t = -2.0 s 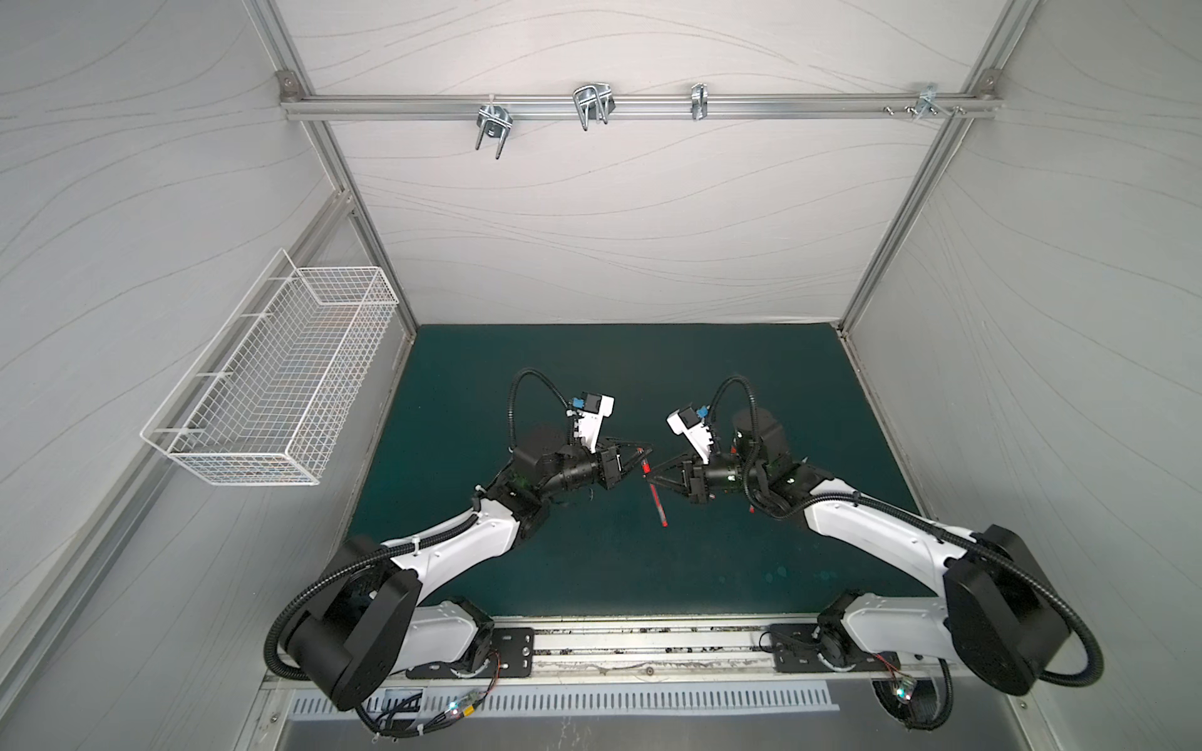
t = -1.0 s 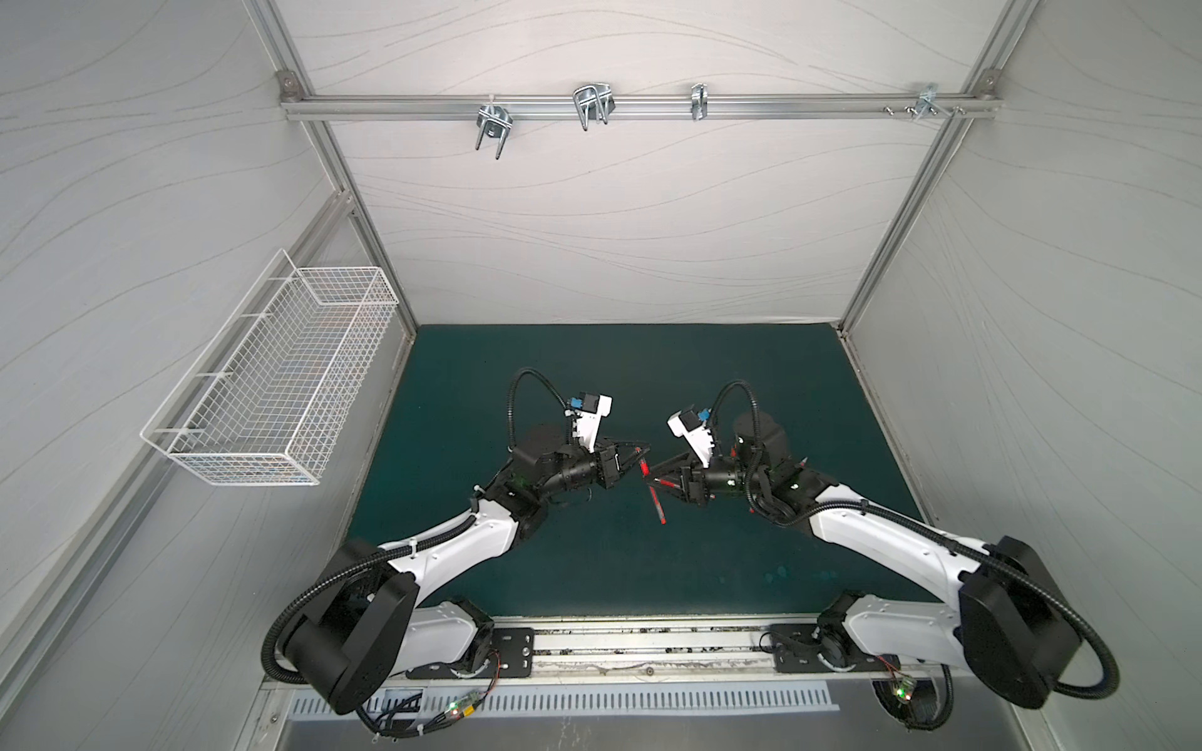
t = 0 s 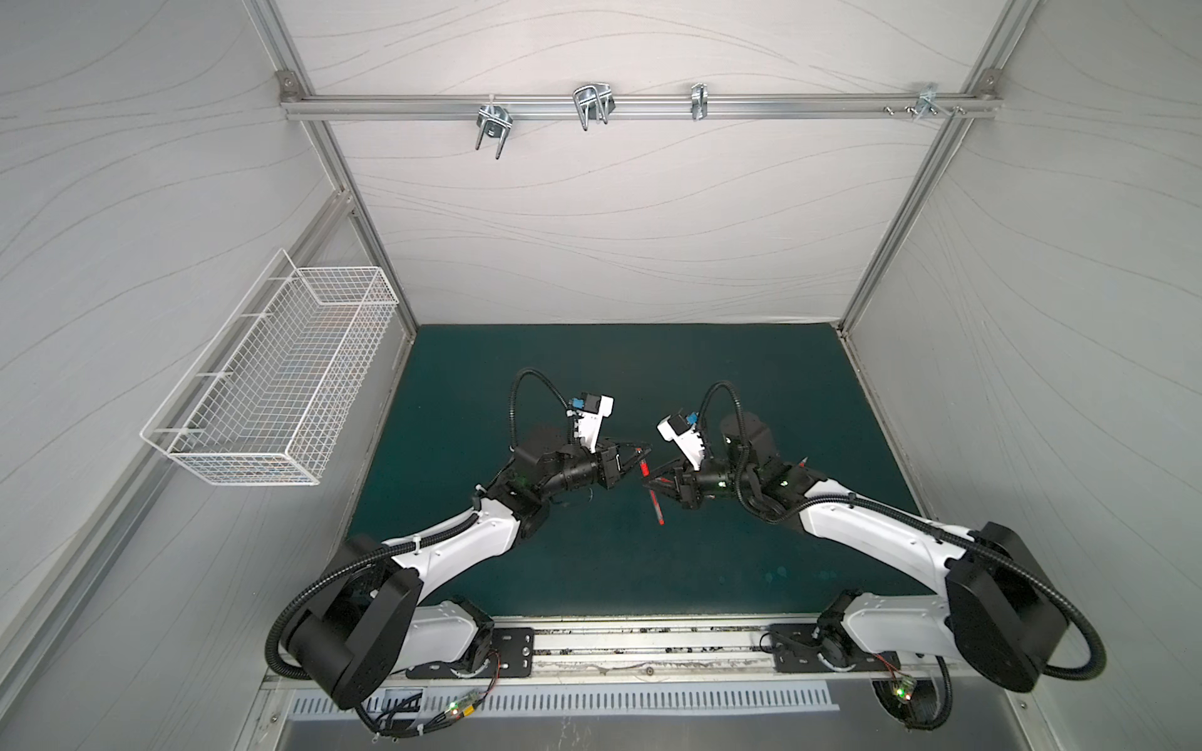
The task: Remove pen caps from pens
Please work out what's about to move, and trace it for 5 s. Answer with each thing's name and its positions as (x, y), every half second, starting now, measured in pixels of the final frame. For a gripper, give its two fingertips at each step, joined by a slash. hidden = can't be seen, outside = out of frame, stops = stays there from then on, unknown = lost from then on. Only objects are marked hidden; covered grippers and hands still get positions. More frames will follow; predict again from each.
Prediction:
red pen: (652, 488) (648, 488) (639, 484) (636, 484) (634, 483) (631, 487) (628, 487) (627, 485) (619, 488) stops
red pen cap: (639, 452) (635, 452) (624, 451) (621, 451) (617, 451) (616, 452) (611, 454) (610, 453) (602, 454) stops
left gripper: (648, 447)/(648, 454) (644, 445)/(644, 452) (631, 443)/(631, 451) (628, 443)/(628, 451) (624, 443)/(624, 451) (622, 446)/(622, 454) (617, 447)/(617, 454) (616, 445)/(616, 453) (606, 448)/(606, 456) stops
right gripper: (642, 479)/(642, 486) (639, 481)/(640, 488) (629, 479)/(631, 486) (628, 478)/(630, 486) (626, 477)/(628, 485) (622, 480)/(624, 487) (618, 481)/(620, 488) (620, 479)/(621, 487) (612, 482)/(614, 490) stops

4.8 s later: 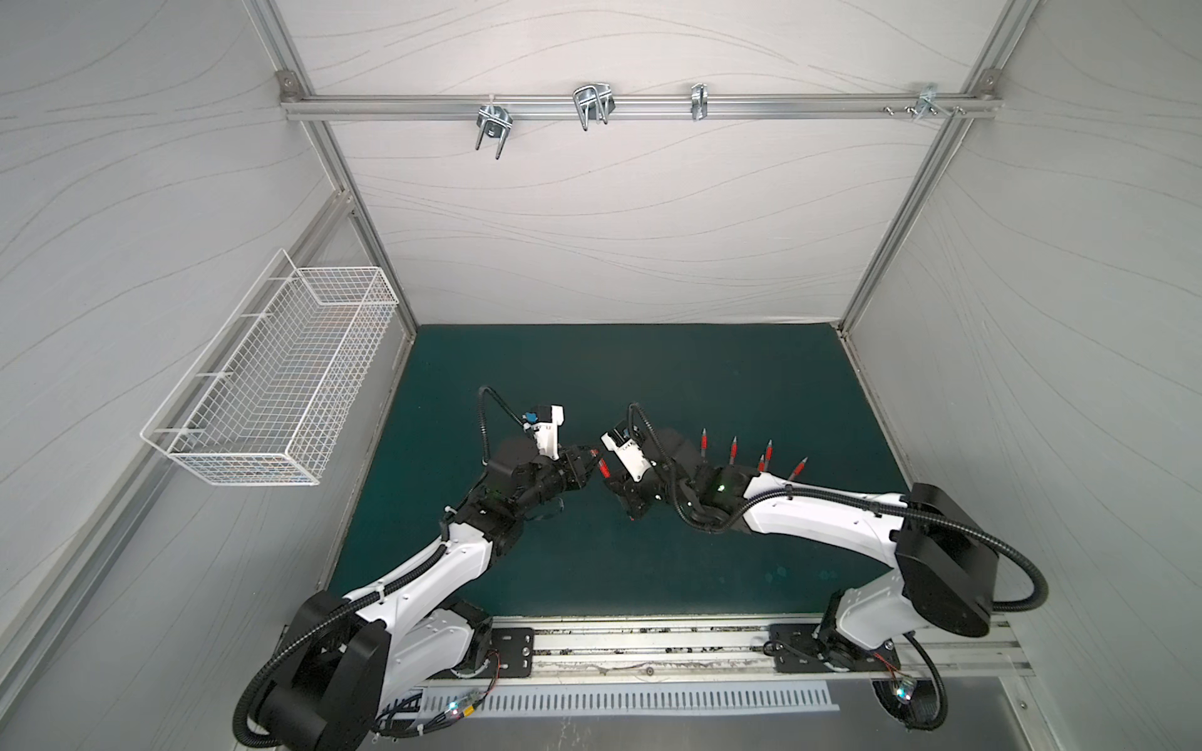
red pen: (614, 486) (614, 486) (623, 504) (626, 519) (665, 487) (732, 446) (780, 433) (785, 436) (784, 436) (782, 437) hidden
red pen cap: (595, 454) (594, 454) (586, 448) (582, 445) hidden hidden hidden hidden (545, 456) hidden hidden
left gripper: (599, 449)/(599, 456) (597, 449)/(597, 456) (589, 443)/(590, 450) (584, 439)/(586, 447) (573, 449)/(575, 457) (556, 455)/(559, 462) (543, 457)/(548, 460) (539, 460)/(545, 460) (534, 466)/(548, 457) (553, 442)/(563, 461) (577, 443)/(580, 467)
right gripper: (608, 483)/(610, 490) (608, 483)/(610, 490) (617, 498)/(619, 505) (619, 510)/(621, 517) (659, 477)/(661, 486) (726, 445)/(727, 453) (776, 428)/(778, 436) (783, 426)/(788, 433) (783, 428)/(795, 440) (783, 401)/(789, 422) (716, 413)/(734, 445)

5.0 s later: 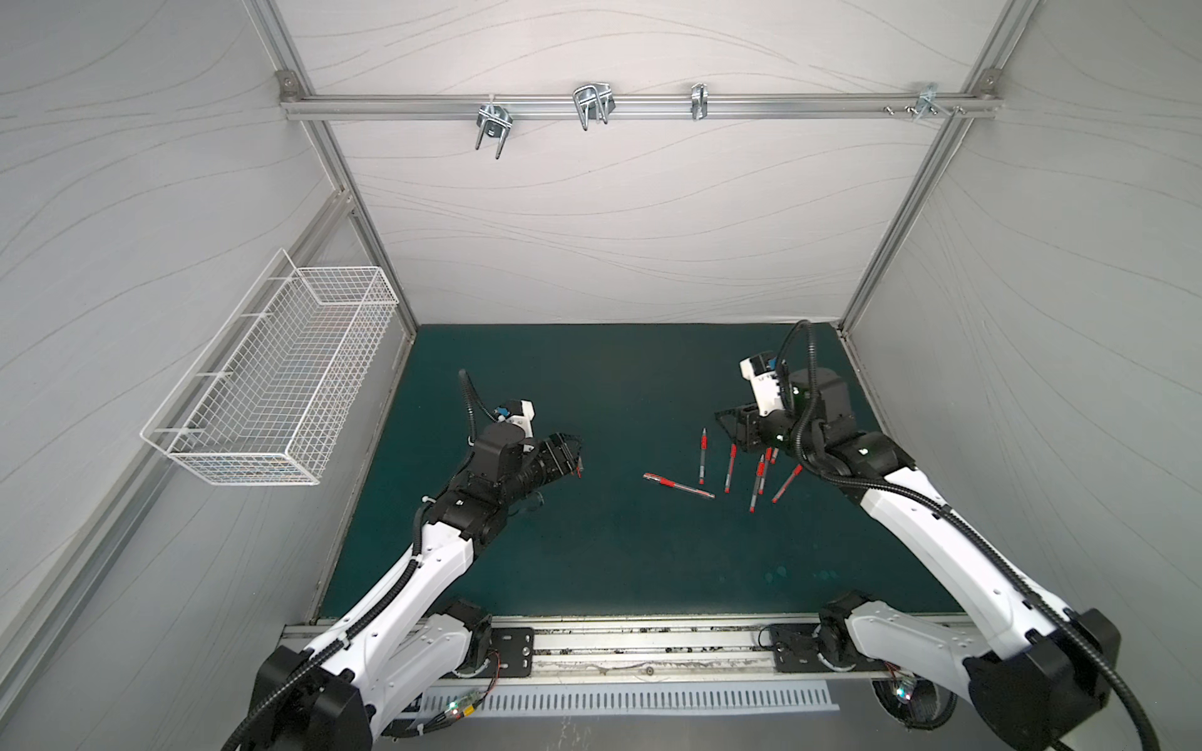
red pen: (680, 486) (680, 486) (680, 486) (680, 486) (680, 487) (678, 482) (675, 468) (672, 463) (667, 481) (660, 477) (656, 481)
red pen cap: (652, 477) (652, 477) (652, 477) (652, 477) (651, 477) (650, 467) (652, 443) (654, 431) (651, 449) (645, 446) (639, 451)
left gripper: (577, 443)/(580, 467) (578, 463)/(582, 482) (585, 474)/(588, 489) (589, 477)/(592, 492) (590, 477)/(592, 492) (595, 466)/(596, 481) (608, 439)/(606, 455) (620, 421)/(616, 439) (633, 439)/(625, 456) (642, 446)/(635, 458) (643, 448)/(639, 458)
right gripper: (716, 413)/(734, 445) (672, 469)/(692, 490) (666, 481)/(680, 497) (671, 481)/(678, 495) (676, 483)/(678, 494) (676, 480)/(677, 487) (671, 464)/(673, 471) (666, 458)/(670, 466) (661, 477)/(665, 484) (654, 473)/(658, 480) (650, 477)/(653, 484)

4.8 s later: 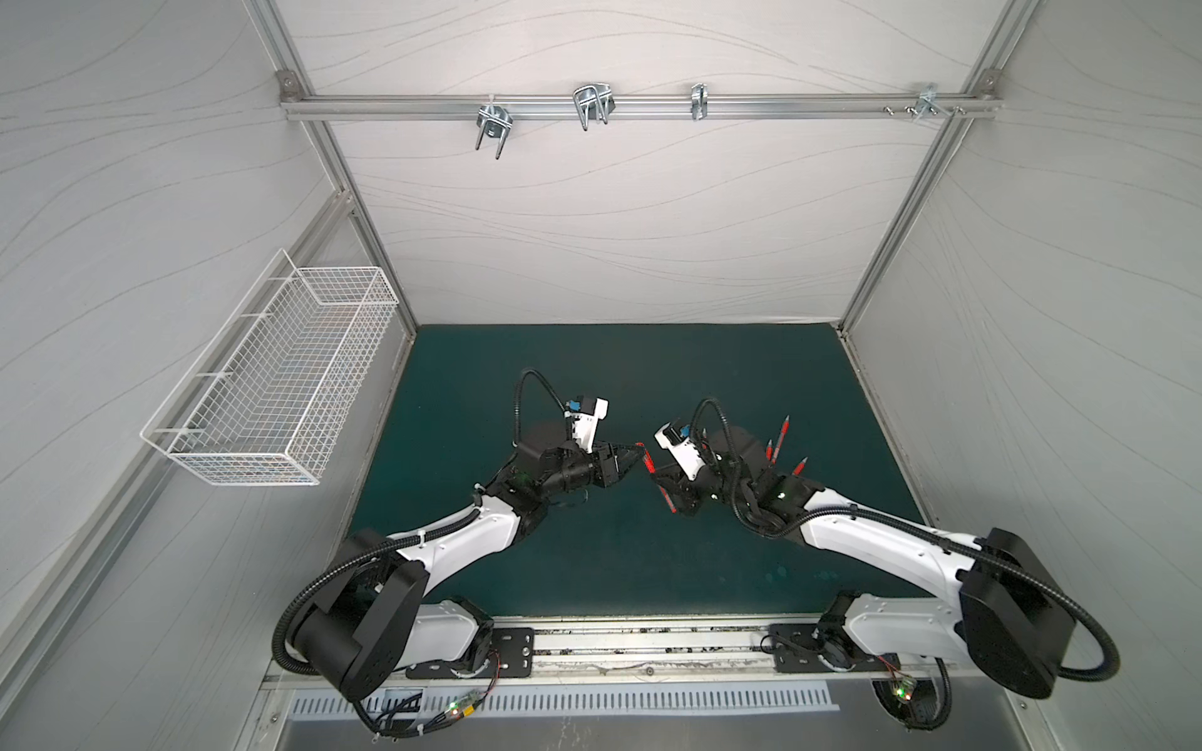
red pen cap: (642, 449) (635, 454) (635, 454) (638, 454) (641, 454) (641, 454) (639, 454) (640, 454) (634, 450) (625, 445) (613, 442)

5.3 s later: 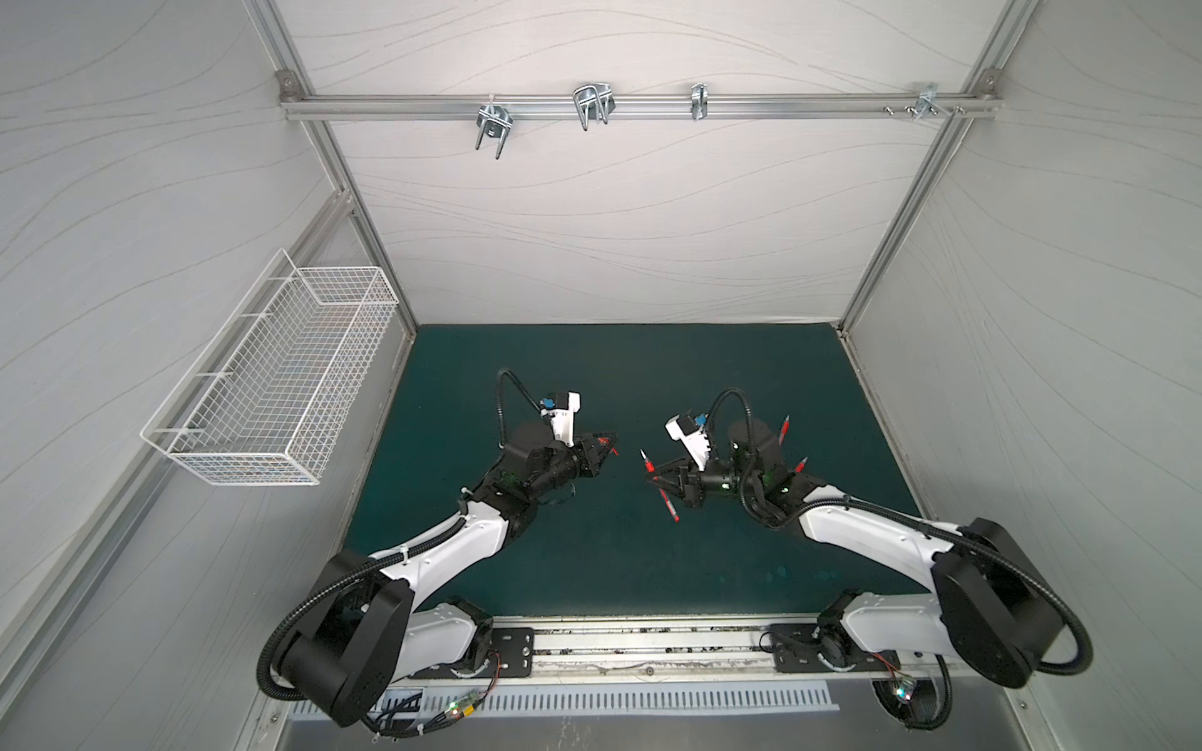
red pen: (659, 484) (697, 466) (709, 467) (718, 472) stops
red pen cap: (605, 441) hidden hidden hidden (565, 477) stops
left gripper: (614, 436)/(614, 443) (590, 458)/(590, 466) (578, 467)/(582, 470) (568, 475)/(574, 474) (560, 481)/(577, 473) (556, 441)/(565, 464) (528, 406)/(541, 441) (506, 429)/(519, 444) stops
right gripper: (648, 475)/(650, 483) (689, 456)/(691, 464) (703, 464)/(707, 469) (713, 471)/(719, 474) (712, 471)/(727, 475) (716, 439)/(721, 464) (744, 415)/(746, 451) (768, 434)/(766, 463) (761, 430)/(760, 460) (757, 423)/(757, 453) (750, 422)/(754, 451)

